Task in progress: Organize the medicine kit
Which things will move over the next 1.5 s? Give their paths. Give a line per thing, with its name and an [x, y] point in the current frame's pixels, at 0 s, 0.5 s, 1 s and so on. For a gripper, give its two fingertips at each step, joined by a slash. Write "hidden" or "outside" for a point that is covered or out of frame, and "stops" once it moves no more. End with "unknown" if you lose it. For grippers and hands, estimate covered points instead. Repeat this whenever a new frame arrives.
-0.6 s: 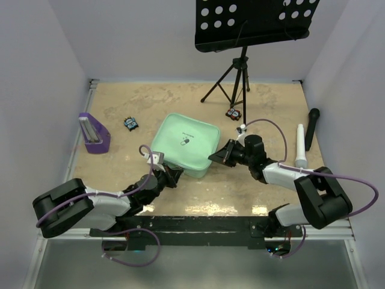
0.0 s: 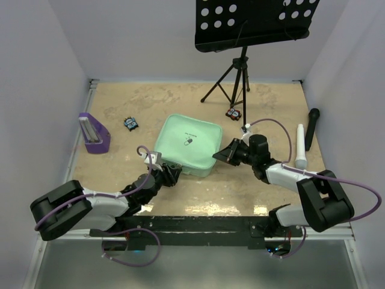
robot's left gripper: [174, 166]/[180, 167] [169, 165]/[185, 170] [157, 158]/[174, 161] [148, 161]/[166, 160]
robot's right gripper: [215, 156]/[215, 156] [214, 153]/[218, 154] [216, 141]/[218, 142] [220, 126]/[227, 128]

